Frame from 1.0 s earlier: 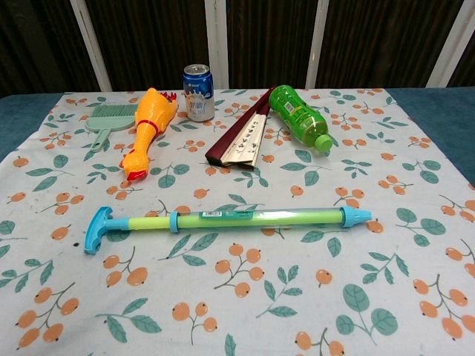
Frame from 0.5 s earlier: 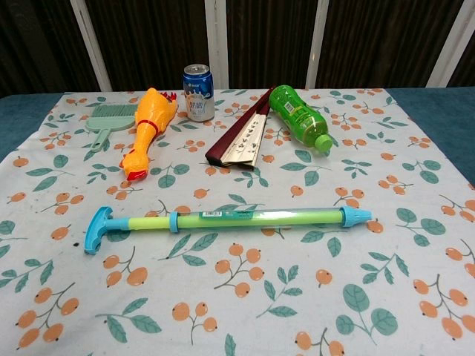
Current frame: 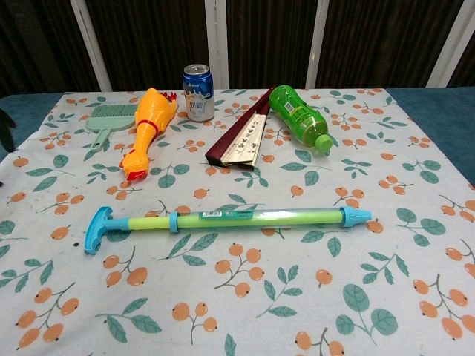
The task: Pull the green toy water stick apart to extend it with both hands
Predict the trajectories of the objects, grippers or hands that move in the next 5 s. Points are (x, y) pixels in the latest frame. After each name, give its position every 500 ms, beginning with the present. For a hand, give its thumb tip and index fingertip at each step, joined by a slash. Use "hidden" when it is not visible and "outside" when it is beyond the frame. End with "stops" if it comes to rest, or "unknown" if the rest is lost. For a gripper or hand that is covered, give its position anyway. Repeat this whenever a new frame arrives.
green and blue toy water stick: (227, 220) (227, 220) (227, 220) (228, 219) (231, 216) (233, 212) (231, 213) (230, 214) (228, 210) stops
left robot hand: (1, 185)/(11, 151) (110, 223)/(113, 197) (123, 230)/(123, 213) (129, 232)/(128, 217) (133, 228)/(131, 213) (135, 220)/(133, 207) (132, 220)/(130, 207) (130, 222)/(129, 208) (128, 214)/(127, 201) stops
right robot hand: outside outside outside outside outside outside (369, 211)/(347, 169) (346, 223)/(330, 191) (341, 227)/(331, 202) (341, 228)/(333, 206) (343, 229)/(336, 207)

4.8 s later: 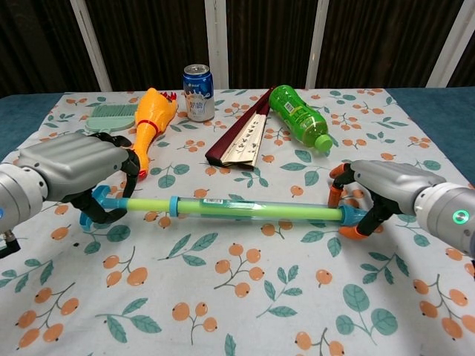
green and blue toy water stick: (226, 208) (230, 207) (237, 207) (250, 204) (259, 200) (261, 197) (262, 194) (263, 194) (267, 207) (270, 220) (270, 220)
left robot hand: (126, 211)/(125, 198) (126, 211)/(126, 198) (125, 212)/(125, 198) (118, 212)/(118, 199) (102, 210)/(102, 197) (86, 207)/(87, 194) (78, 206)/(78, 193) (72, 205)/(73, 192) (66, 218)/(85, 180) (49, 220)/(82, 153) outside
right robot hand: (340, 231)/(332, 208) (347, 226)/(342, 205) (364, 222)/(359, 203) (396, 216)/(390, 198) (427, 210)/(421, 191) (447, 205)/(443, 187) (459, 202)/(454, 186) (465, 202)/(461, 185) (471, 201)/(460, 164) outside outside

